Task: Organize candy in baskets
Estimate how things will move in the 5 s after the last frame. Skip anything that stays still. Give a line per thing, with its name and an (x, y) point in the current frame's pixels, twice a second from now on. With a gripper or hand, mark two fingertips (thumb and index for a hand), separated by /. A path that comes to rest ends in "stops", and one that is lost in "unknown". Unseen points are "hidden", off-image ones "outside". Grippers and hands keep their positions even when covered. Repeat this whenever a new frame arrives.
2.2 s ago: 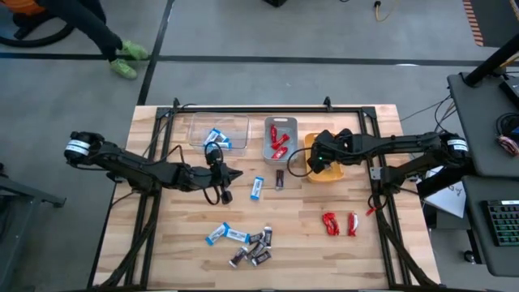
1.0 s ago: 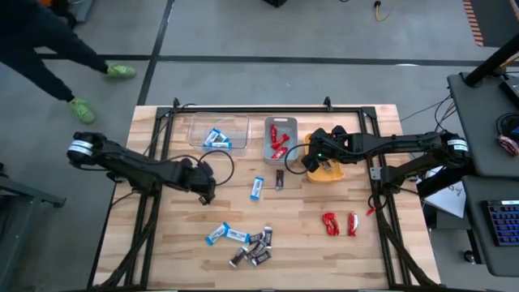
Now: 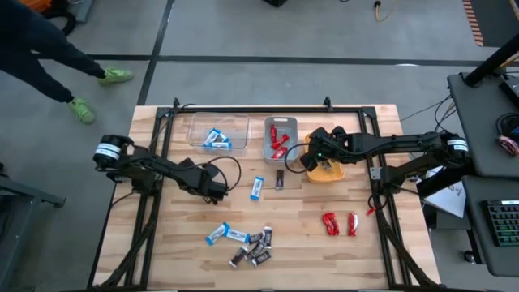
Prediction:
blue and white candy bar: hidden hidden hidden hidden hidden hidden hidden (219, 158) (221, 144) (224, 134) (229, 134)
robot's left gripper: (198, 176)/(201, 180) (198, 176)/(202, 182) (196, 174)/(200, 180) (196, 175)/(200, 181) (197, 177)/(200, 180) (198, 179)/(198, 179) (213, 182)/(213, 182) (221, 152)/(221, 152) (218, 127)/(218, 127) (219, 124)/(219, 127) (219, 122)/(222, 127)
robot's right gripper: (310, 147)/(315, 142) (310, 147)/(315, 142) (310, 147)/(315, 142) (310, 147)/(315, 142) (310, 147)/(315, 142) (310, 147)/(315, 142) (310, 147)/(315, 142) (310, 147)/(315, 142) (309, 151)/(313, 146) (303, 152)/(308, 147) (296, 162)/(299, 156)

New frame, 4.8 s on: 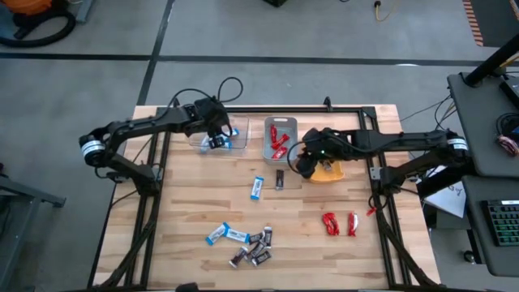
red wrapped candy: (328, 225) (328, 225) (328, 225) (328, 225) hidden hidden hidden (291, 176) (276, 135) (273, 136) (271, 137)
robot's left gripper: (218, 121)/(220, 127) (230, 131)/(232, 136) (244, 150)/(245, 156) (244, 150)/(245, 156) (244, 150)/(245, 157) (244, 151)/(245, 157) (238, 155)/(239, 161) (235, 170)/(236, 176) (233, 188)/(233, 194) (239, 192)/(239, 199) (237, 193)/(238, 199)
robot's right gripper: (298, 156)/(302, 151) (295, 177)/(299, 172) (328, 216)/(332, 210) (335, 222)/(340, 216) (334, 224)/(338, 220) (333, 223)/(334, 222) (323, 208)/(323, 208) (288, 173)/(288, 173) (280, 133)/(281, 132) (280, 131)/(283, 127) (276, 137)/(281, 131)

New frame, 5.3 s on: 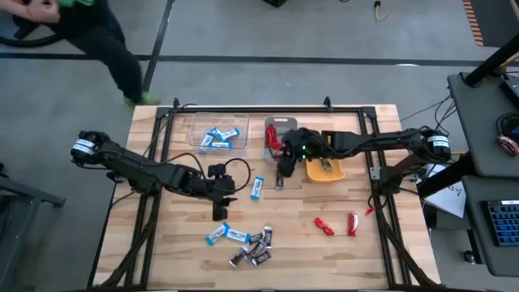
hand on the left: (54, 3)/(58, 11) (159, 2)/(168, 9) outside (299, 24)/(299, 32) (345, 3)/(355, 5) outside outside outside outside outside outside
robot's left gripper: (236, 192)/(237, 198) (236, 188)/(237, 194) (227, 191)/(227, 197) (220, 189)/(221, 195) (218, 171)/(219, 178) (218, 168)/(220, 174) stops
robot's right gripper: (276, 155)/(279, 150) (282, 179)/(285, 175) (280, 188)/(284, 184) (275, 187)/(283, 181) (276, 186)/(284, 181) (278, 185)/(280, 184) (276, 186)/(276, 186) stops

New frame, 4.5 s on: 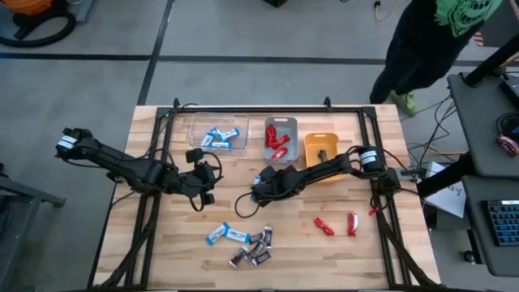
robot's left gripper: (221, 169)/(223, 175) (221, 169)/(223, 175) (221, 169)/(223, 175) (222, 169)/(225, 175) (223, 169)/(225, 175) (224, 177)/(226, 183) (218, 203)/(220, 209) (216, 209)/(218, 214) (213, 231)/(214, 238) stops
robot's right gripper: (270, 184)/(275, 180) (273, 183)/(274, 182) (275, 177)/(276, 177) (312, 155)/(313, 154) (321, 149)/(325, 147) (317, 140)/(322, 137) (305, 170)/(307, 165) (290, 167)/(292, 159) (296, 184)/(298, 175) stops

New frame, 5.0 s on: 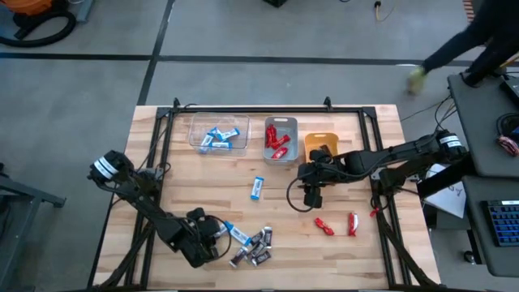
blue and white candy bar: (219, 232) (220, 234) (225, 221) (230, 170) (229, 137) (229, 134) (231, 137) (234, 143) stops
robot's left gripper: (215, 231)/(217, 236) (218, 235)/(219, 238) (223, 222)/(224, 224) (227, 170)/(228, 172) (223, 140)/(224, 142) (228, 132)/(227, 134) (227, 131)/(226, 134) (223, 127)/(224, 135) (229, 129)/(232, 135) (248, 157)/(249, 165) (252, 181)/(251, 189)
robot's right gripper: (299, 186)/(300, 177) (298, 186)/(299, 178) (300, 187)/(300, 178) (300, 184)/(300, 175) (299, 181)/(300, 174) (298, 181)/(299, 174) (298, 185)/(300, 176) (298, 185)/(300, 176) (302, 194)/(305, 186) (319, 207)/(323, 201) (327, 219)/(332, 212)

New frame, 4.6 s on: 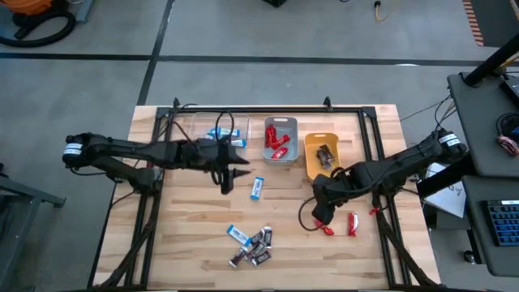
red wrapped candy: (324, 226) hidden hidden hidden hidden hidden (302, 191) (295, 169) (284, 131) (280, 136) (277, 140)
robot's left gripper: (249, 164)/(250, 171) (251, 182)/(251, 189) (250, 179)/(250, 186) (249, 180)/(249, 187) (249, 180)/(249, 187) (249, 180)/(250, 187) (248, 185)/(248, 192) (244, 185)/(246, 192) (240, 197)/(240, 205) (240, 197)/(240, 204) (238, 213)/(237, 220)
robot's right gripper: (320, 210)/(325, 203) (329, 221)/(334, 214) (331, 231)/(336, 224) (325, 234)/(331, 228) (326, 236)/(330, 230) (327, 234)/(329, 232) (315, 216)/(316, 214) (287, 159)/(288, 157) (284, 135)/(286, 133) (281, 136)/(284, 131) (282, 141)/(286, 134)

